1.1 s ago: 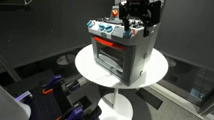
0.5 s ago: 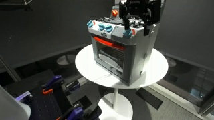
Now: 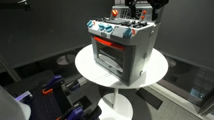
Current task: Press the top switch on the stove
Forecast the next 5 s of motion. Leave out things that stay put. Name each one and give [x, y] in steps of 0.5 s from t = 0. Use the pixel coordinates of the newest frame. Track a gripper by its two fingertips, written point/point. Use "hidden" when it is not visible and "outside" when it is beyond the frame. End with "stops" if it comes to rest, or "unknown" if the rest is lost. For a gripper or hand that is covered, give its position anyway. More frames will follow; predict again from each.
black robot gripper: [133, 18]/[154, 20] [137, 6]/[157, 6] [139, 6]/[155, 8] [140, 9]/[155, 10] [141, 11]/[155, 13] [141, 11]/[155, 13] [141, 12]/[155, 14] [143, 15]/[155, 17] [143, 15]/[156, 17] [141, 12]/[156, 13] [135, 11]/[152, 11]

